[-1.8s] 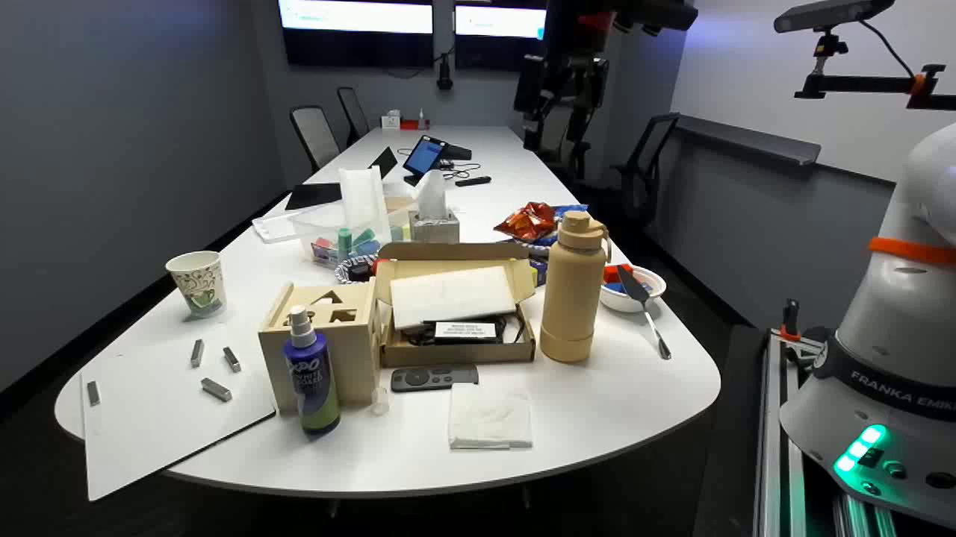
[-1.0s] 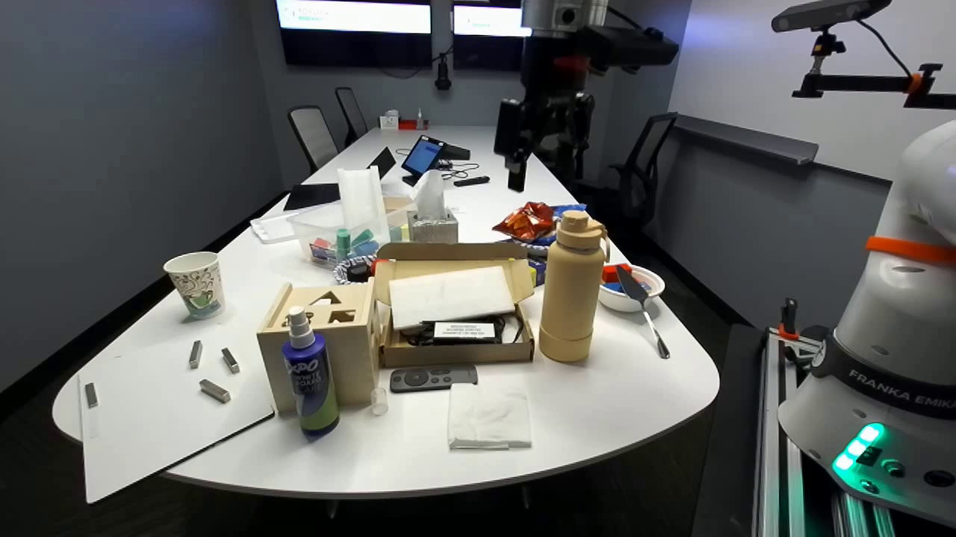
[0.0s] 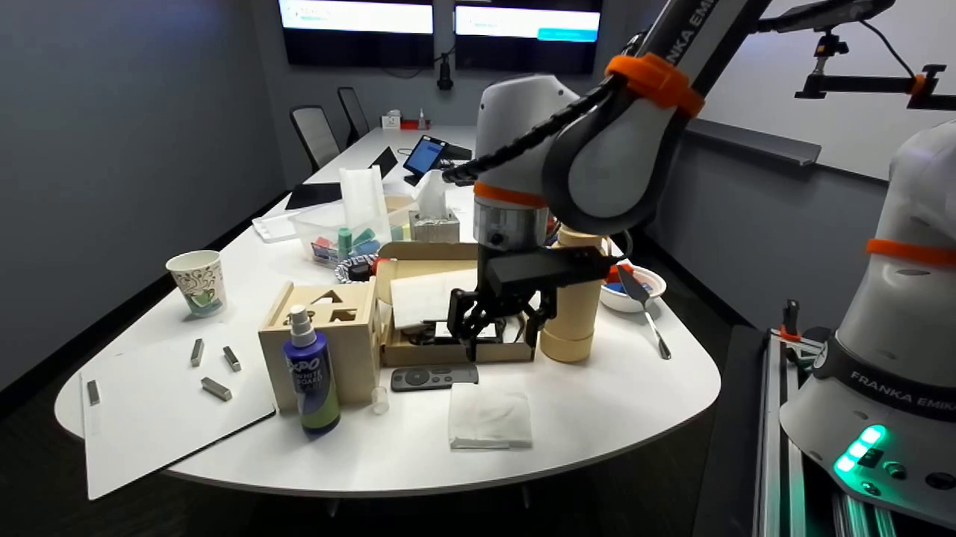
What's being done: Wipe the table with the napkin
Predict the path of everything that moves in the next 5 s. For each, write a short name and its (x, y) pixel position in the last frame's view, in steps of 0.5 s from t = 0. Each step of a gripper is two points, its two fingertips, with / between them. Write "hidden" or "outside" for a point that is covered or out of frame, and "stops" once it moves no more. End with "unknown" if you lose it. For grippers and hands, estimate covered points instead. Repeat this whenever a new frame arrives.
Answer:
white paper napkin: (490, 416) (490, 416) (489, 417) (485, 417) (470, 426) (462, 438) (481, 437) (474, 419) (460, 433) (478, 444) (493, 429)
gripper: (528, 345)/(474, 359) (529, 387)/(475, 402) (519, 407)/(472, 420) (492, 412)/(477, 416) (474, 423)/(472, 424) (461, 435)/(459, 436) (484, 434)/(482, 435) (475, 416)/(474, 417) (460, 427)/(458, 428) (476, 441)/(474, 443) (508, 417)/(506, 418)

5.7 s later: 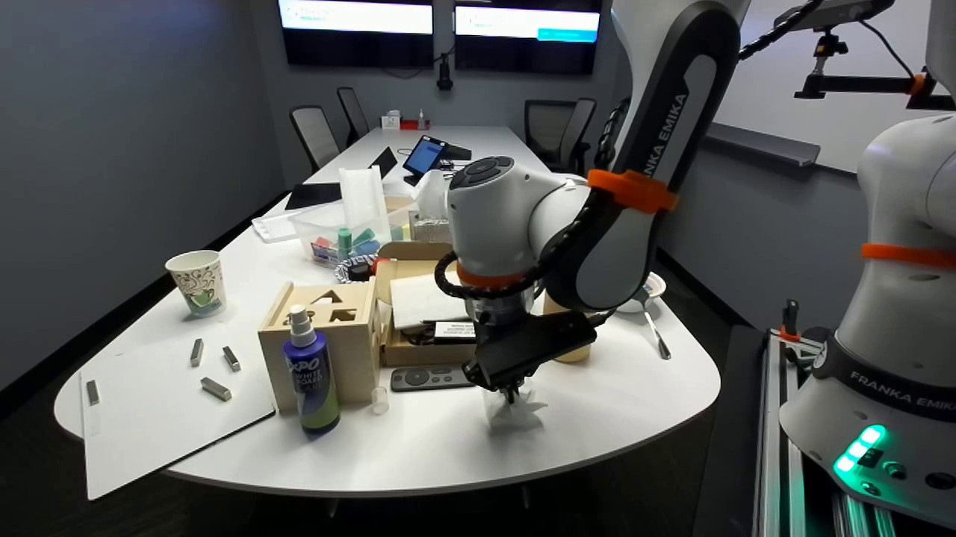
white paper napkin: (514, 404) (494, 419) (517, 443) (544, 435) (545, 413) (531, 405) (556, 417) (562, 414) (554, 401) (553, 397) (562, 405)
gripper: (513, 398)/(511, 398) (492, 414)/(490, 415) (514, 436)/(512, 437) (543, 428)/(541, 429) (543, 405)/(541, 406) (523, 401)/(521, 402) (545, 414)/(543, 415) (571, 408)/(569, 409) (562, 391)/(560, 391) (550, 392)/(548, 392) (558, 406)/(556, 406)

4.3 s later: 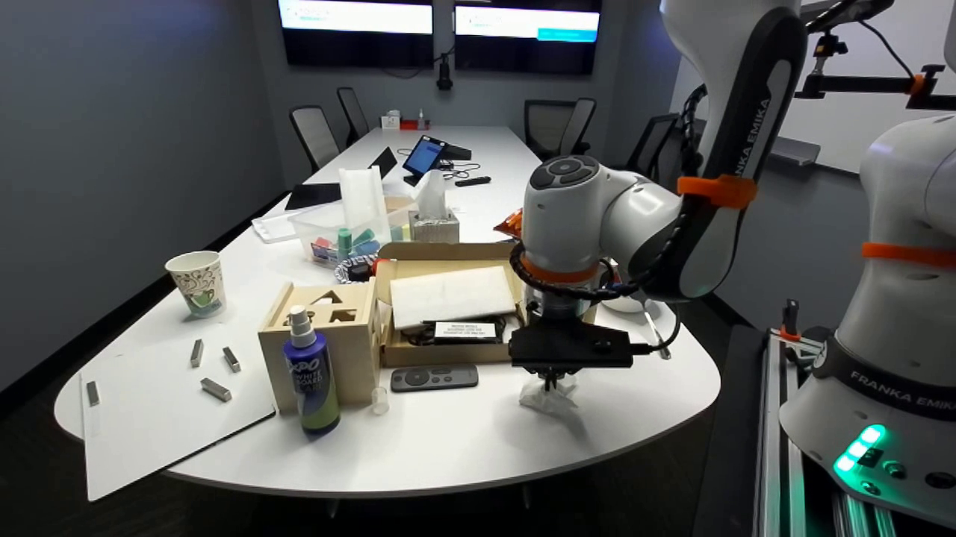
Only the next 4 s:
white paper napkin: (550, 394) (558, 401) (566, 409) (574, 408) (564, 405) (538, 403) (512, 402) (486, 405) (460, 410)
gripper: (550, 387)/(548, 387) (557, 404)/(554, 403) (564, 408)/(562, 407) (579, 408)/(577, 407) (581, 393)/(579, 392) (552, 379)/(550, 378) (524, 393)/(522, 393) (479, 400)/(477, 400) (472, 398)/(449, 402)

